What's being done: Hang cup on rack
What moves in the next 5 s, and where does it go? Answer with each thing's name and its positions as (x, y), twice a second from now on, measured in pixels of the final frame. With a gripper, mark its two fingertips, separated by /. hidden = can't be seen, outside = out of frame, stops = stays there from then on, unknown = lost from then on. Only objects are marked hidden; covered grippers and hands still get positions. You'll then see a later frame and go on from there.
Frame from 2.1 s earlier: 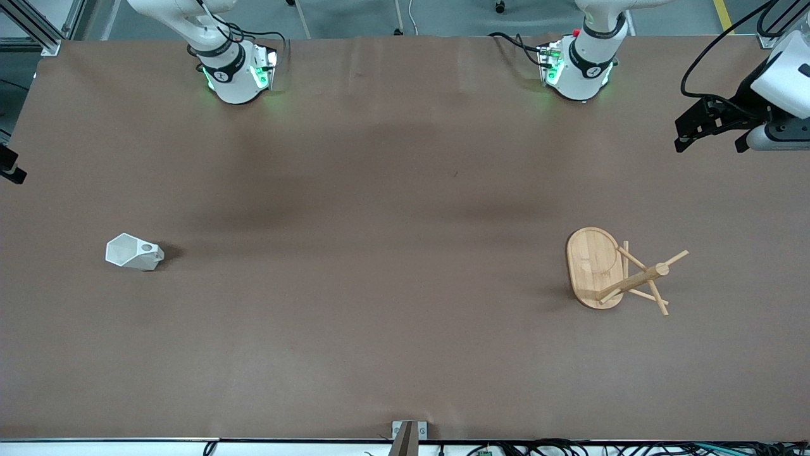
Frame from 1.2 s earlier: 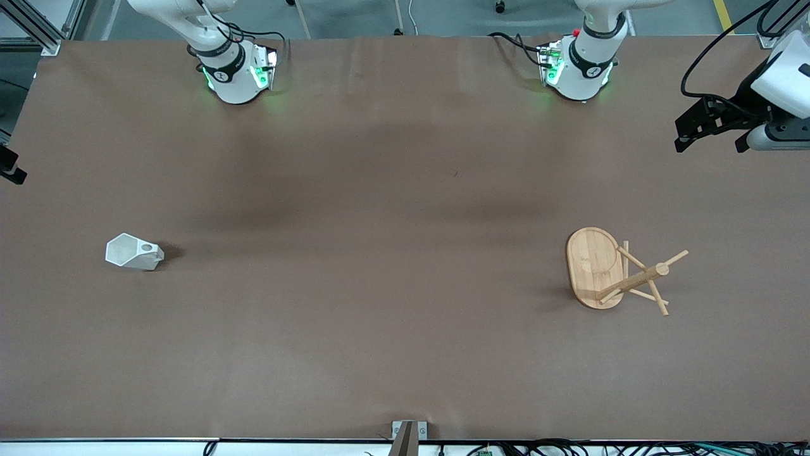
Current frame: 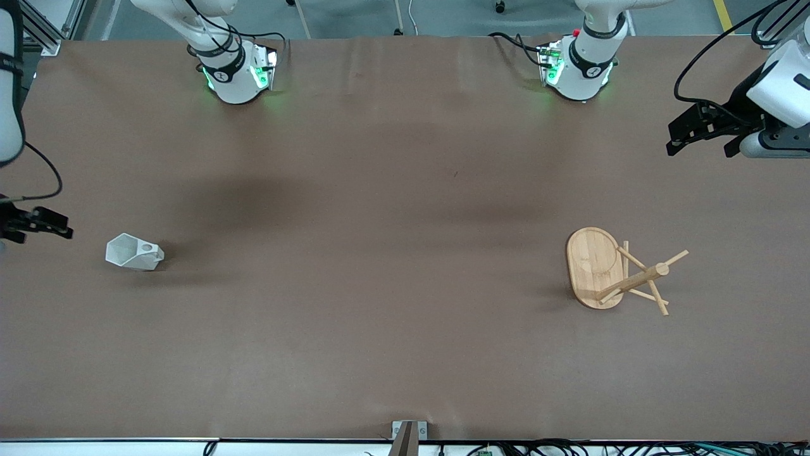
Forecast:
white faceted cup: (133, 252) (133, 252) (133, 252) (133, 252) (137, 253) (147, 253) (176, 239) (224, 217) (288, 193) (351, 169) (382, 149)
robot's left gripper: (671, 151)/(724, 153) (671, 152)/(724, 153) (671, 152)/(724, 153) (670, 153)/(723, 154) (659, 157)/(711, 159) (600, 152)/(648, 163) (545, 159)/(588, 186) (500, 151)/(534, 188) (449, 134)/(472, 174) (422, 117)/(441, 156) (414, 113)/(432, 152)
robot's right gripper: (25, 238)/(69, 234) (69, 252)/(104, 248) (92, 255)/(120, 250) (105, 257)/(127, 253) (118, 257)/(121, 257) (129, 257)/(130, 257) (155, 243)/(156, 243) (206, 232)/(207, 231) (284, 210)/(285, 209) (344, 181)/(345, 180) (371, 161)/(372, 160)

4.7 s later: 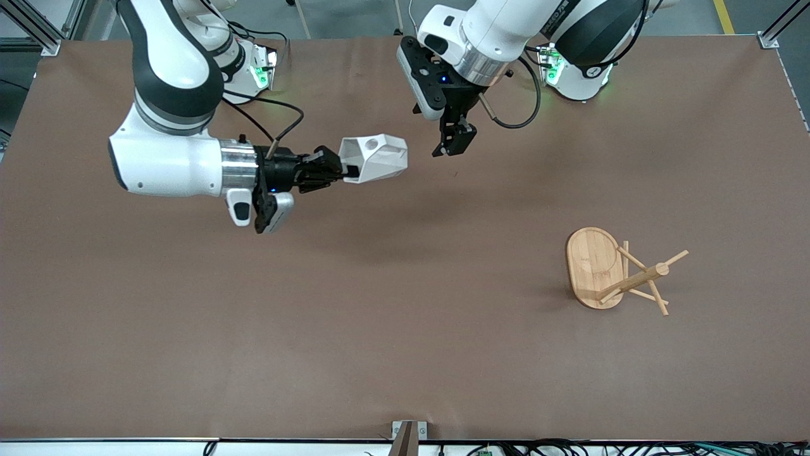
white faceted cup: (372, 158) (391, 140) (398, 133) (400, 132) (414, 148) (439, 176) (477, 213) (516, 220) (555, 226) (566, 228) (575, 230)
robot's left gripper: (417, 113)/(436, 153) (412, 114)/(430, 153) (409, 112)/(425, 150) (410, 118)/(423, 148) (415, 125)/(429, 155) (447, 161)/(464, 190) (483, 193)/(505, 222) (522, 211)/(549, 236) (551, 202)/(578, 222) (561, 203)/(587, 219) (577, 203)/(602, 220)
robot's right gripper: (359, 171)/(360, 170) (379, 153)/(379, 152) (386, 146)/(387, 145) (387, 147)/(388, 146) (383, 147)/(393, 131) (304, 203)/(322, 187) (162, 242)/(198, 232) (13, 197)/(71, 191) (11, 163)/(69, 163) (6, 168)/(60, 169) (27, 177)/(80, 177)

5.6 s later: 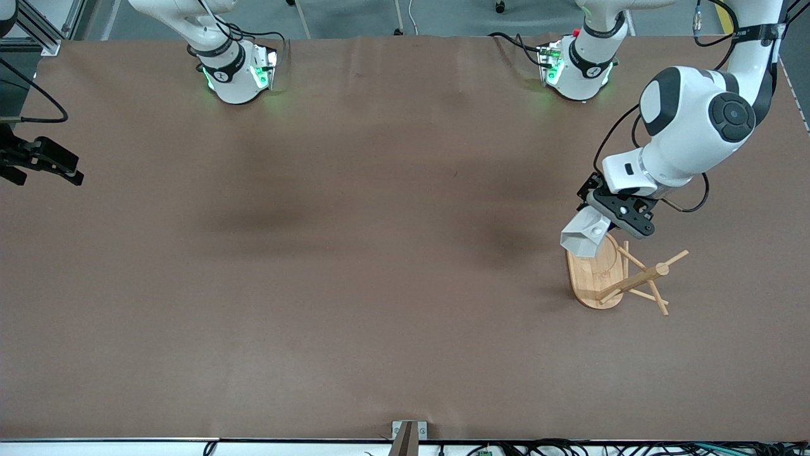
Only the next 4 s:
white faceted cup: (586, 232) (590, 238) (601, 246) (610, 256) (616, 262) (619, 271) stops
robot's left gripper: (582, 209)/(606, 227) (586, 216)/(611, 234) (595, 224)/(620, 243) (604, 232)/(629, 250) (608, 238)/(634, 256) (615, 238)/(651, 261) (627, 229)/(669, 245) (655, 187)/(701, 192) (692, 150)/(751, 150)

